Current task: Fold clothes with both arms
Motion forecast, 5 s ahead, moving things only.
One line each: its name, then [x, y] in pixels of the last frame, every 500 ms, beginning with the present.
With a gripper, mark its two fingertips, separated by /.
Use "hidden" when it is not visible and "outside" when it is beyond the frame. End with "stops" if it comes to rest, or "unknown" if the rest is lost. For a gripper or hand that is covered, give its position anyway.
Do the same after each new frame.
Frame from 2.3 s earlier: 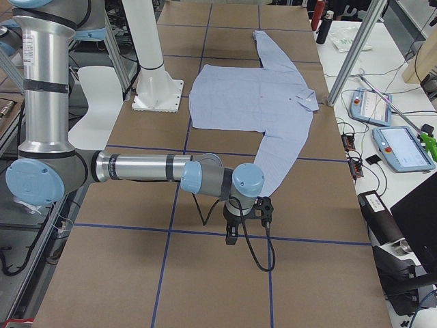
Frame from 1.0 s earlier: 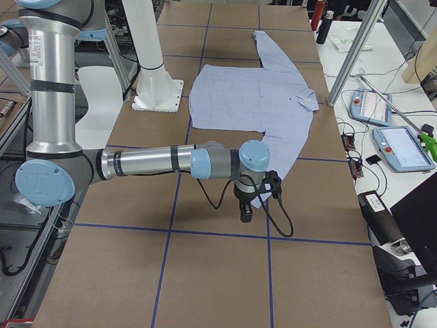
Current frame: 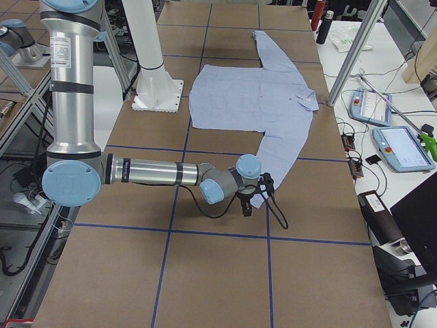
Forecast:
robot's right gripper: [241, 193]/[245, 212] [245, 185]/[249, 203] [247, 187]/[251, 204] [246, 189]/[249, 205] [246, 190]/[248, 204] [247, 192]/[248, 199] [246, 194]/[247, 198] [249, 187]/[249, 189] [252, 160]/[253, 162] [260, 117]/[260, 118] [266, 79]/[266, 81]

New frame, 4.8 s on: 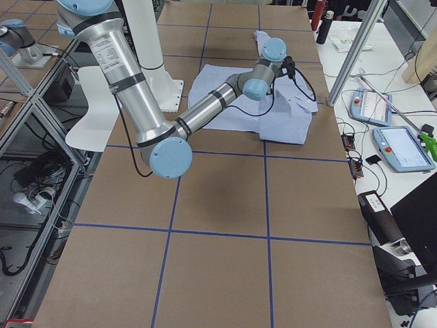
robot's left gripper: outside outside outside outside outside outside outside [260, 4]/[258, 9] [261, 18]/[261, 23] [262, 26]/[263, 31] [262, 27]/[263, 33]
robot's right gripper: [263, 88]/[264, 89] [269, 77]/[269, 78] [263, 80]/[264, 81] [255, 80]/[256, 81] [253, 74]/[255, 81] [252, 70]/[257, 82] [256, 74]/[260, 86] [253, 83]/[256, 95] [252, 92]/[256, 104] [249, 95]/[254, 107] [249, 95]/[254, 107]

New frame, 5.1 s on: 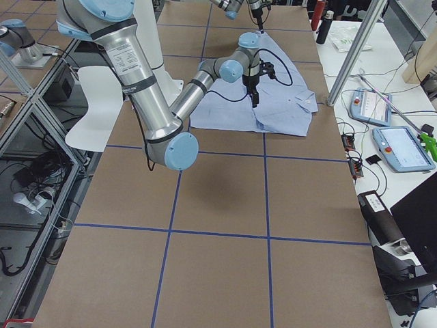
robot's left gripper: [262, 28]/[262, 34] [260, 32]/[260, 37] [259, 32]/[259, 38] [258, 32]/[259, 38] [259, 34]/[259, 36] [260, 34]/[260, 34] [265, 32]/[265, 32] [274, 29]/[274, 29] [272, 30]/[272, 30] [268, 51]/[268, 51] [258, 69]/[258, 69]
robot's right gripper: [249, 95]/[254, 107] [249, 95]/[254, 107] [249, 95]/[254, 107] [249, 95]/[254, 107] [249, 96]/[254, 108] [249, 97]/[254, 110] [245, 106]/[250, 118] [240, 116]/[243, 130] stops

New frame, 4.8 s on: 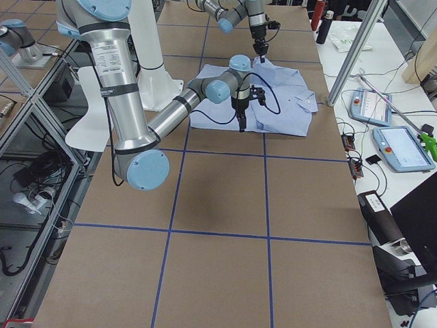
robot's left gripper: [263, 63]/[263, 63] [254, 79]/[254, 79] [253, 85]/[255, 85] [250, 81]/[255, 80] [244, 71]/[249, 71] [240, 61]/[243, 62] [237, 59]/[240, 59] [236, 59]/[239, 59] stops
robot's right gripper: [239, 118]/[242, 131] [238, 118]/[242, 131] [239, 117]/[242, 131] [238, 117]/[241, 130] [236, 111]/[237, 125] [226, 105]/[226, 120] [214, 99]/[213, 114] [204, 106]/[202, 120] [199, 111]/[198, 125] [198, 112]/[197, 126] [195, 115]/[194, 128]

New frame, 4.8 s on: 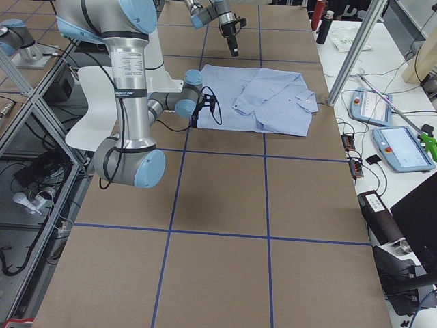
robot's left gripper: [235, 57]/[237, 57] [234, 57]/[236, 57] [234, 57]/[236, 56] [234, 57]/[236, 56] [234, 57]/[236, 56] [234, 56]/[236, 56] [233, 56]/[236, 55] [223, 59]/[226, 61] [210, 60]/[213, 64] [208, 61]/[210, 66] [207, 63]/[210, 69]
robot's right gripper: [197, 114]/[195, 127] [193, 116]/[191, 129] [192, 119]/[190, 129] [192, 120]/[191, 129] [193, 122]/[192, 128] [193, 125]/[193, 126] [194, 124]/[194, 124] [194, 120]/[194, 120] stops

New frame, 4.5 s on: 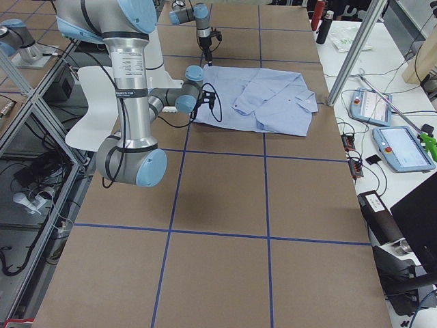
robot's left gripper: [208, 61]/[210, 66] [207, 63]/[210, 69] [207, 64]/[209, 69] [207, 64]/[209, 69] [207, 64]/[209, 69] [208, 67]/[208, 68] [208, 66]/[209, 66] [205, 58]/[205, 58] [193, 58]/[193, 58] [198, 55]/[198, 55] [214, 48]/[214, 48]
robot's right gripper: [194, 118]/[194, 118] [194, 118]/[194, 118] [194, 118]/[194, 118] [194, 118]/[194, 118] [194, 118]/[194, 118] [194, 118]/[194, 118] [194, 118]/[194, 118] [191, 113]/[191, 113] [180, 107]/[180, 107] [190, 106]/[190, 106] [206, 103]/[206, 103]

